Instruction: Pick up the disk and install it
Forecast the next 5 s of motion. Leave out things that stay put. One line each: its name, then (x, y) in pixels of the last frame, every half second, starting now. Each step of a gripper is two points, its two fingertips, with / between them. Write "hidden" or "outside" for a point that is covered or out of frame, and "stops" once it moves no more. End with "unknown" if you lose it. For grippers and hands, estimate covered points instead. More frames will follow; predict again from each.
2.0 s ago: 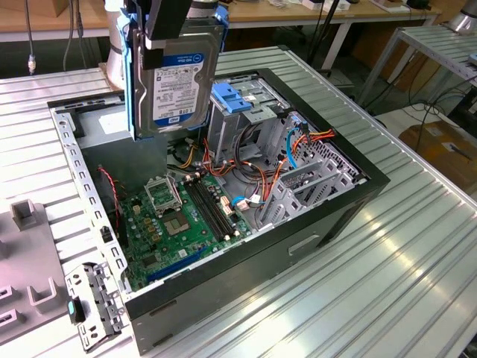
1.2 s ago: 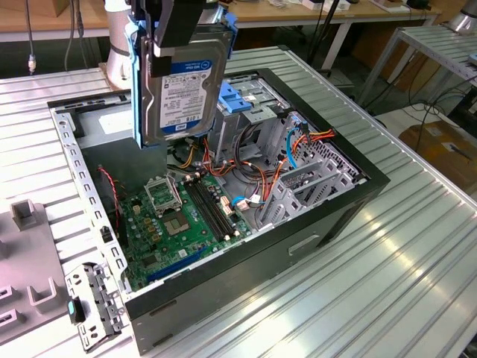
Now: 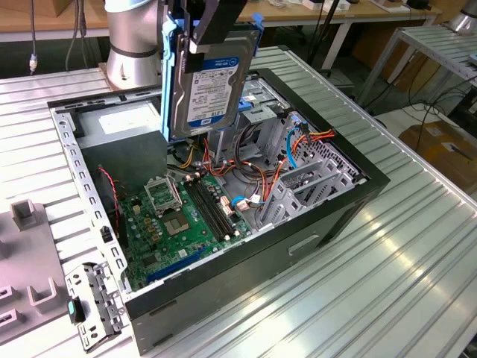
hard disk in blue caddy: (209, 81) (216, 85) (224, 88) (235, 90) (245, 92) (255, 93) (262, 93) (267, 98) (269, 99) (270, 100) (274, 106)
gripper: (183, 57)/(194, 71) (192, 62)/(203, 76) (198, 68)/(210, 82) (209, 73)/(221, 88) (223, 71)/(235, 86) (236, 69)/(249, 83) (241, 70)/(254, 84) (245, 74)/(258, 88) (247, 76)/(261, 91) stops

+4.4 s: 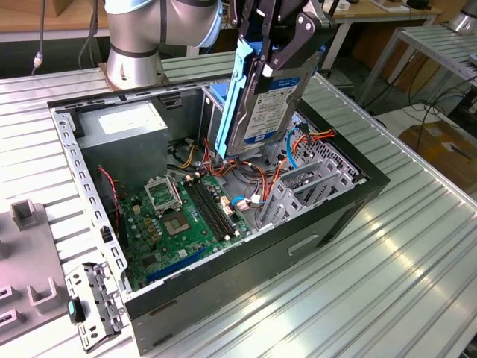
hard disk in blue caddy: (269, 99) (274, 105) (278, 110) (284, 114) (293, 115) (303, 116) (308, 117) (310, 117) (310, 117) (312, 118) (317, 120)
gripper: (248, 76)/(261, 91) (249, 77)/(262, 92) (256, 84)/(270, 99) (268, 93)/(283, 108) (281, 94)/(295, 109) (290, 94)/(305, 108) (297, 94)/(311, 108) (298, 94)/(312, 108) (298, 94)/(312, 108) (298, 94)/(312, 108) (305, 96)/(319, 110)

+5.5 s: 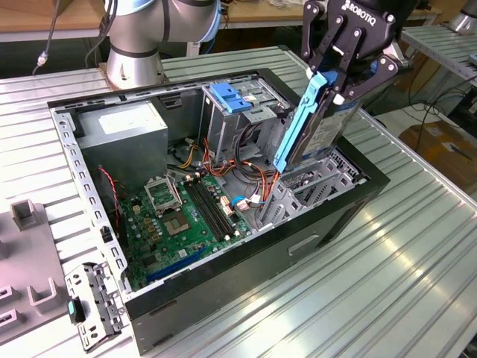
hard disk in blue caddy: (323, 122) (328, 127) (331, 131) (330, 133) (329, 134) (327, 136) (326, 138) (326, 139) stops
gripper: (313, 99)/(327, 113) (322, 101)/(336, 114) (323, 108)/(337, 121) (321, 111)/(335, 124) (321, 113)/(334, 126) (319, 115)/(332, 129) (318, 116)/(331, 130) stops

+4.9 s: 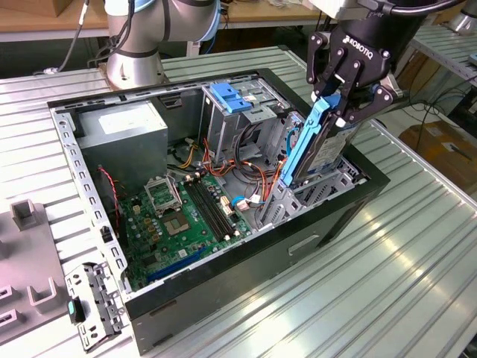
hard disk in blue caddy: (325, 141) (321, 148) (304, 180) (297, 193) stops
gripper: (317, 119)/(330, 132) (317, 119)/(330, 133) (313, 118)/(332, 138) (310, 124)/(329, 143) (307, 129)/(325, 149) (308, 139)/(319, 151) (309, 148)/(312, 151) stops

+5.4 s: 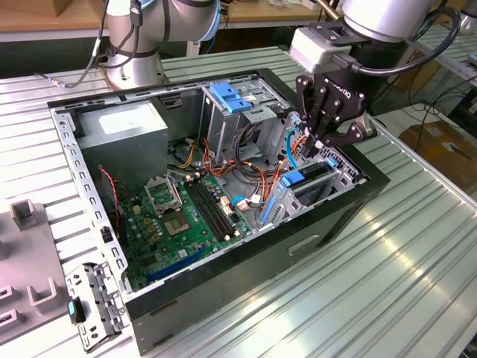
gripper: (311, 151)/(312, 152) (315, 149)/(315, 150) (323, 146)/(323, 147) (324, 145)/(325, 146) (334, 140)/(335, 141) (344, 136)/(344, 137) (345, 136)/(346, 136) (345, 135)/(346, 136) (345, 133)/(346, 133) (344, 128)/(345, 128) (344, 128)/(345, 128)

